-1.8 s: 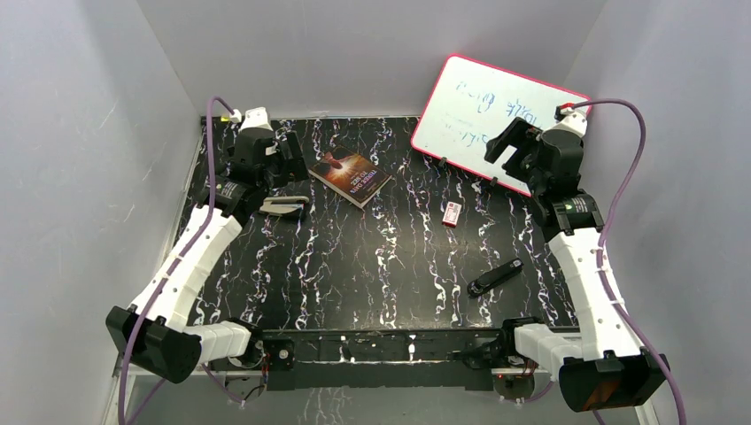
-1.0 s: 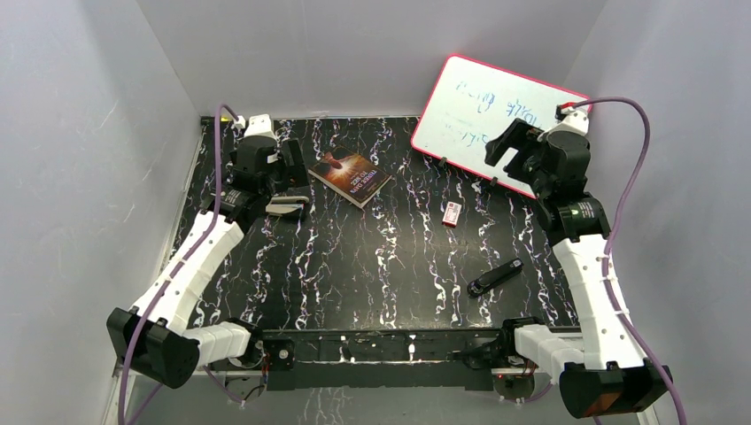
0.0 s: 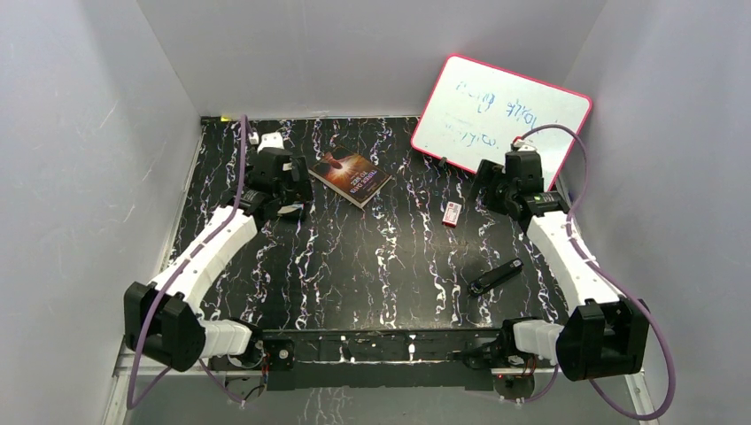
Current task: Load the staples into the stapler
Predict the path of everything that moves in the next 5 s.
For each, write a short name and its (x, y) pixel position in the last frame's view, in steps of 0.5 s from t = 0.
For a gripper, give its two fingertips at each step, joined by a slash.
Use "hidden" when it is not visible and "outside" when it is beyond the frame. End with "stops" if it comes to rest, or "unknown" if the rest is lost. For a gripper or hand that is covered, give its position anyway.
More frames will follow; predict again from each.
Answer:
black stapler: (494, 277) (494, 277) (494, 277) (494, 277) (494, 277) (493, 274) (480, 261) (451, 236) (391, 237) (369, 258) (366, 265)
left gripper: (311, 197)/(302, 158) (282, 194)/(265, 160) (282, 194)/(264, 159) (284, 195)/(267, 160) (286, 196)/(270, 161) (288, 197)/(271, 161) (289, 197)/(272, 161) (291, 196)/(275, 160) (285, 195)/(268, 158) (278, 198)/(260, 162) (283, 200)/(267, 163)
right gripper: (476, 186)/(487, 205) (433, 193)/(455, 201) (460, 186)/(477, 203) (473, 224)/(496, 250) (481, 258)/(509, 288) (485, 262)/(505, 283) (474, 252)/(487, 269) (444, 225)/(452, 244) (386, 225)/(394, 246) (360, 249)/(373, 268) (363, 254)/(376, 273)

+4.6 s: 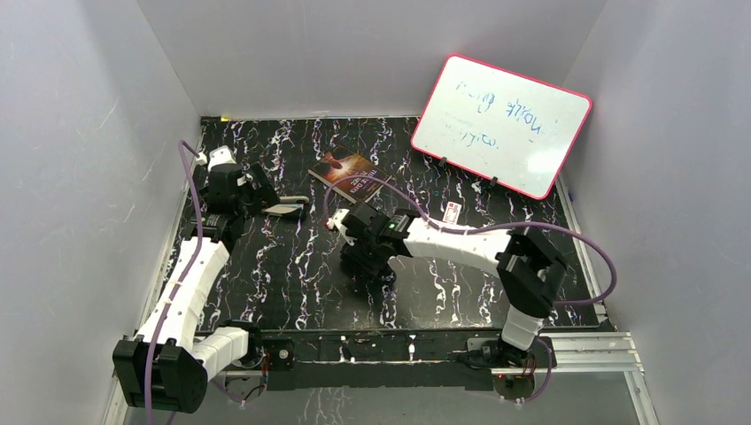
black stapler: (367, 264) (366, 266) (364, 267) (363, 269) (363, 269) (363, 269) (363, 270) (362, 273) (368, 259) (371, 249) (371, 247)
left gripper: (277, 200)/(258, 163) (285, 200)/(270, 164) (294, 200)/(282, 164) (302, 201)/(294, 164) (322, 248)/(334, 224) (343, 274)/(363, 255) (354, 279)/(371, 261) (359, 279)/(372, 264) (367, 266)/(378, 246) (368, 256)/(378, 235) (368, 255)/(378, 234)
right gripper: (358, 256)/(372, 274) (364, 254)/(377, 273) (371, 251)/(383, 272) (377, 249)/(388, 271) (390, 255)/(402, 278) (397, 260)/(410, 283) (401, 263)/(413, 285) (403, 261)/(415, 283) (405, 249)/(413, 271) (399, 221)/(409, 241) (393, 215)/(404, 232)

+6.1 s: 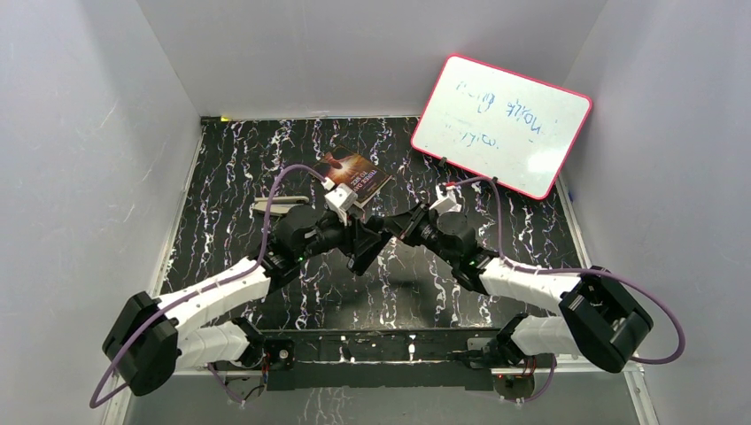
black stapler: (370, 247) (381, 232) (392, 218) (402, 206) (402, 211) (402, 214) (401, 215) (387, 232) (373, 254) (372, 267) (371, 269)
left gripper: (368, 255)/(380, 234) (364, 253)/(379, 230) (360, 251)/(377, 227) (360, 249)/(378, 222) (372, 247)/(389, 222) (376, 245)/(392, 224) (371, 243)/(387, 224) (356, 248)/(369, 234) (346, 262)/(357, 248) (345, 273)/(354, 258) (344, 273)/(357, 258)
right gripper: (384, 222)/(393, 231) (405, 202)/(413, 212) (426, 183)/(434, 193) (445, 165)/(453, 176) (443, 169)/(452, 180) (442, 171)/(452, 182) (449, 175)/(460, 189) (458, 180)/(472, 203) (457, 192)/(469, 214) (450, 200)/(463, 221) (442, 207)/(458, 227)

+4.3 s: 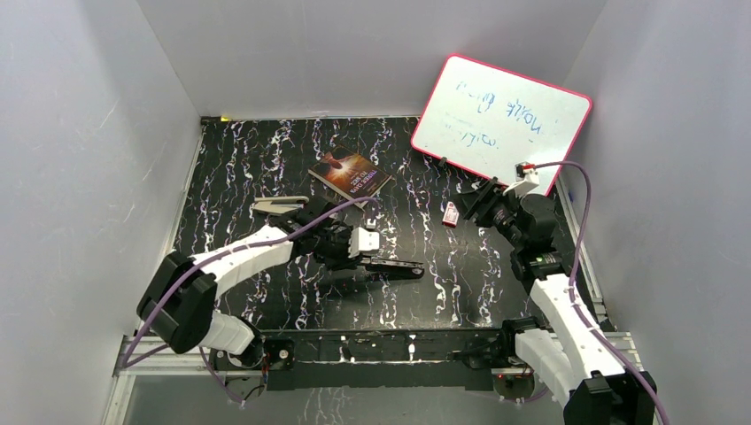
black stapler: (372, 265) (371, 269) (371, 269) (371, 269) (371, 269) (371, 269) (354, 263) (323, 247) (310, 241) stops
left gripper: (345, 270)/(354, 256) (346, 277)/(354, 262) (340, 265)/(362, 252) (327, 250)/(340, 229) (314, 235)/(316, 206) (301, 220)/(292, 183) (293, 210)/(278, 172) (286, 208)/(270, 171) (286, 208)/(270, 171) (287, 205)/(269, 168) (287, 205)/(267, 166)
right gripper: (453, 197)/(466, 218) (445, 204)/(459, 225) (438, 212)/(455, 231) (421, 228)/(436, 246) (403, 245)/(416, 262) (385, 262)/(396, 278) (366, 257)/(374, 274) (331, 241)/(339, 258) (318, 236)/(326, 255) (312, 214)/(323, 232) (305, 195)/(317, 212)

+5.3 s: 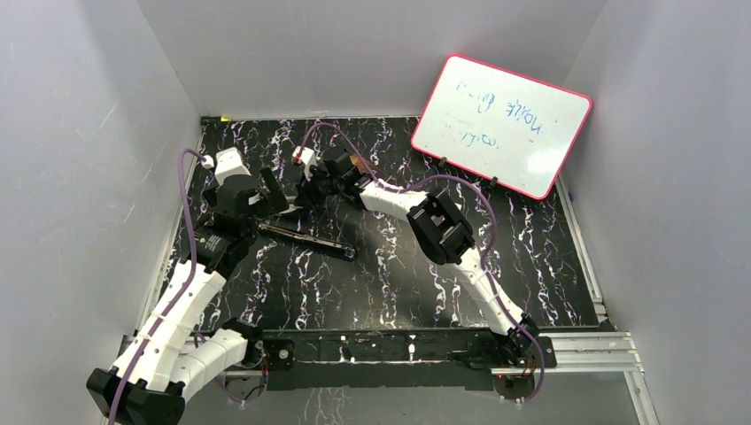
beige stapler: (282, 207) (282, 207) (283, 207) (316, 217) (366, 233) (399, 239) (397, 242) (396, 244) (400, 237) (406, 225) (406, 227)
left gripper: (286, 208)/(266, 169) (286, 208)/(266, 169) (287, 208)/(268, 170) (298, 221)/(291, 187) (315, 244)/(330, 219) (376, 279)/(368, 225) (384, 269)/(379, 229) (393, 260)/(389, 233) (399, 251)/(402, 231) (402, 245)/(412, 223) (404, 247)/(413, 225)
right gripper: (297, 195)/(309, 211) (296, 199)/(307, 213) (300, 202)/(308, 215) (334, 211)/(344, 224) (382, 227)/(391, 238) (413, 233)/(424, 244) (417, 224)/(431, 237) (420, 215)/(438, 231) (426, 205)/(444, 225) (428, 200)/(443, 223) (419, 203)/(436, 222)

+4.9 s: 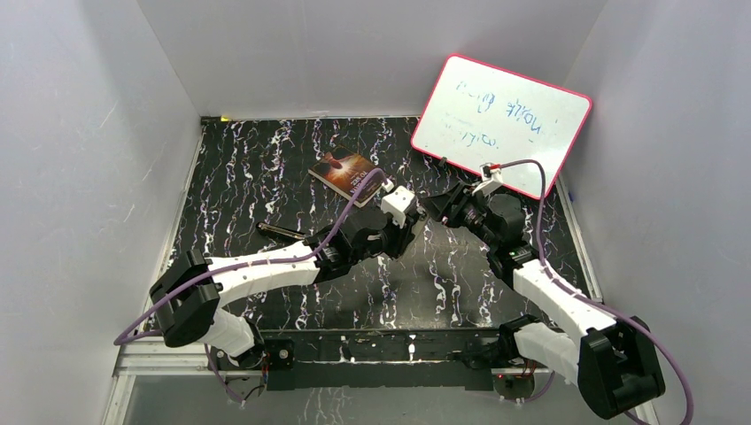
beige stapler: (406, 227) (406, 228) (404, 230) (404, 233) (406, 233) (408, 234) (410, 234) (411, 232) (407, 235) (394, 255) (384, 277)
left gripper: (404, 247)/(413, 225) (403, 246)/(412, 224) (403, 245)/(409, 222) (399, 249)/(405, 224) (389, 262)/(398, 237) (379, 276)/(391, 251) (379, 285)/(396, 260) (390, 272)/(408, 252) (385, 265)/(399, 246) (370, 278)/(382, 261) (357, 294)/(367, 278)
right gripper: (420, 202)/(438, 222) (415, 207)/(429, 223) (413, 209)/(424, 222) (415, 207)/(425, 218) (425, 196)/(435, 209) (435, 185)/(445, 199) (441, 178)/(452, 193) (440, 180)/(452, 196) (440, 182)/(456, 202) (445, 184)/(463, 207) (452, 183)/(467, 208)

